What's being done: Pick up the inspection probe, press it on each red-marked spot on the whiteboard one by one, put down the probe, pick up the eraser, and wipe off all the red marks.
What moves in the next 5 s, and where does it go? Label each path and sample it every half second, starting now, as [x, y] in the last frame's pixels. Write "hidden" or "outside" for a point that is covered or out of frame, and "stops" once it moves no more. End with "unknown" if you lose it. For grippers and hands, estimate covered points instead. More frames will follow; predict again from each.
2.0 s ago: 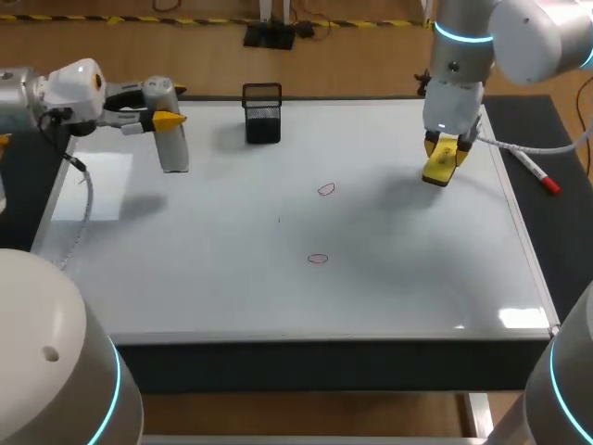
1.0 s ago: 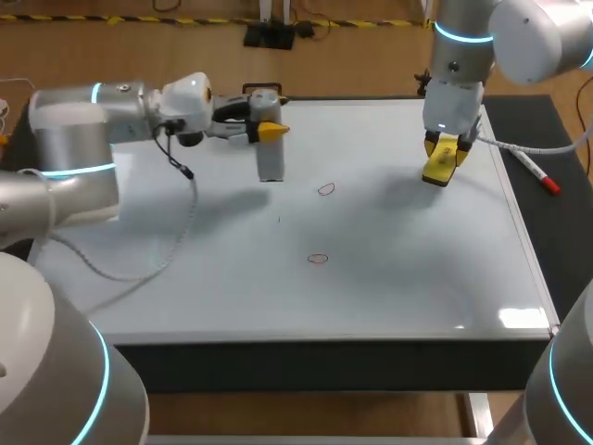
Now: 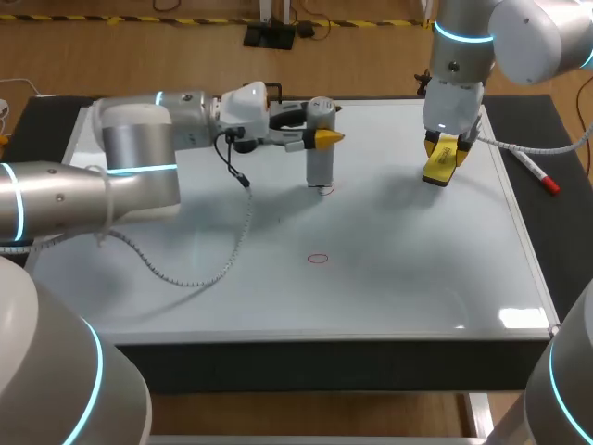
grey cylindrical inspection probe: [321, 142] [326, 148] [328, 150] [328, 152] [328, 151] [305, 148] [282, 144] [245, 143] [189, 147] [158, 154] [156, 154]
yellow whiteboard eraser: [443, 160] [443, 160] [443, 160] [443, 160] [443, 160] [443, 160] [443, 160] [443, 160] [443, 160] [443, 160] [426, 164]
robot's left gripper: [334, 120] [340, 126] [342, 129] [342, 130] [341, 129] [341, 127] [313, 116] [255, 118] [195, 123] [165, 129] [163, 129]
robot's right gripper: [446, 157] [446, 157] [446, 157] [446, 157] [446, 157] [446, 157] [446, 157] [446, 157] [446, 157] [446, 157] [434, 162]

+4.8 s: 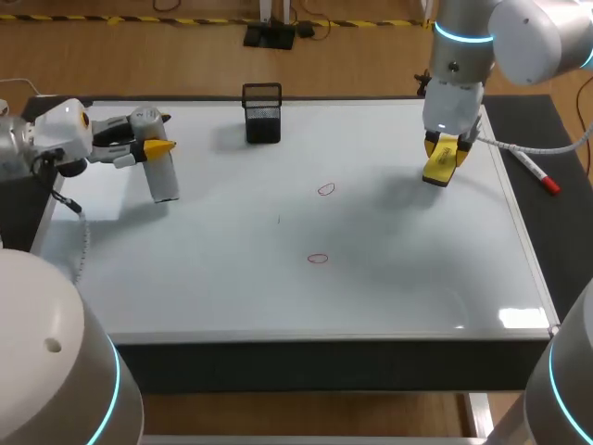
yellow whiteboard eraser: [443, 160] [400, 170] [349, 177] [316, 183] [309, 187] [310, 189] [324, 187] [342, 185] [362, 174] [396, 158] [416, 157]
robot's right gripper: [446, 158] [403, 167] [349, 173] [313, 178] [307, 183] [311, 186] [324, 185] [349, 182] [359, 168] [399, 154] [420, 154]

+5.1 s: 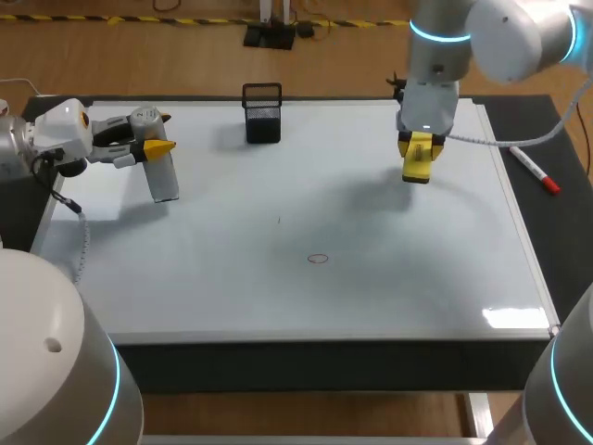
grey cylindrical inspection probe: [156, 154] [156, 154] [200, 165] [244, 177] [289, 189] [316, 202] [315, 212] [316, 216] [316, 216] [314, 214] [309, 209]
robot's left gripper: [163, 129] [163, 129] [187, 138] [248, 155] [302, 169] [333, 182] [331, 192] stops

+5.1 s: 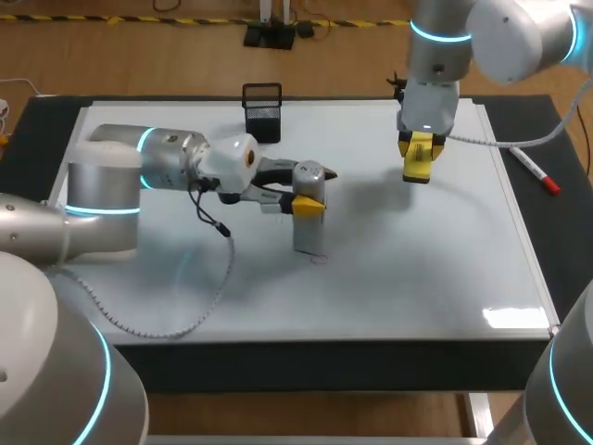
grey cylindrical inspection probe: [309, 208] [251, 182] [189, 164] [173, 158] stops
yellow whiteboard eraser: [419, 157] [419, 157] [419, 157] [419, 157] [419, 157] [403, 172] [363, 199] [320, 230] [295, 248] [295, 249] [298, 251]
robot's left gripper: [325, 188] [265, 159] [200, 140] [181, 132] stops
robot's right gripper: [420, 154] [420, 154] [420, 154] [420, 154] [420, 154] [405, 168] [364, 195] [320, 225] [295, 243] [295, 246] [298, 247]

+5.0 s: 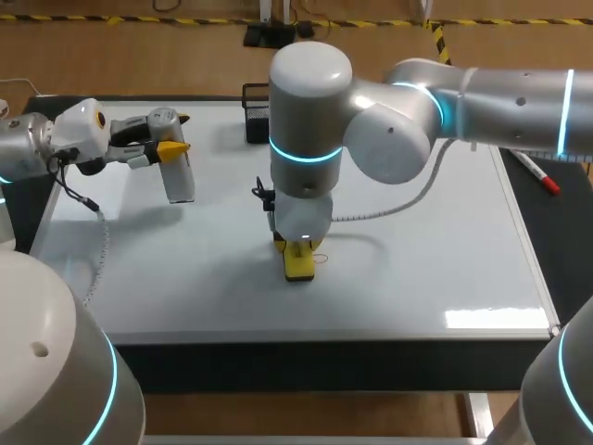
yellow whiteboard eraser: [298, 251] [300, 252] [313, 250] [339, 250] [350, 240] [361, 216] [362, 216] [362, 194] [362, 172] [360, 157] [357, 154]
robot's right gripper: [298, 247] [300, 248] [314, 248] [340, 247] [351, 236] [362, 213] [363, 214] [365, 201] [368, 167] [359, 151] [356, 150]

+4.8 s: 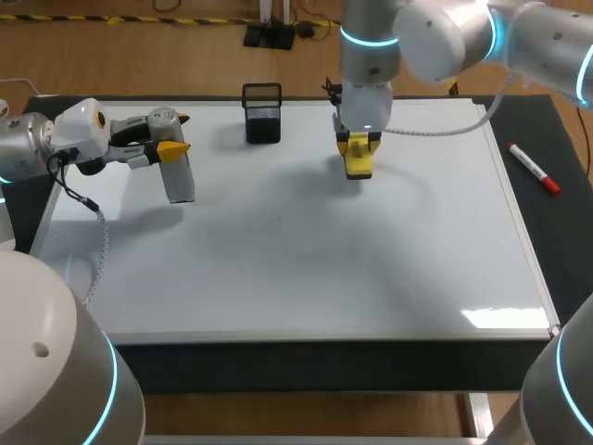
robot's right gripper: [358, 151] [354, 149] [353, 149] [353, 150] [355, 150] [369, 144] [391, 128] [405, 100] [426, 77] [438, 76] [438, 76]

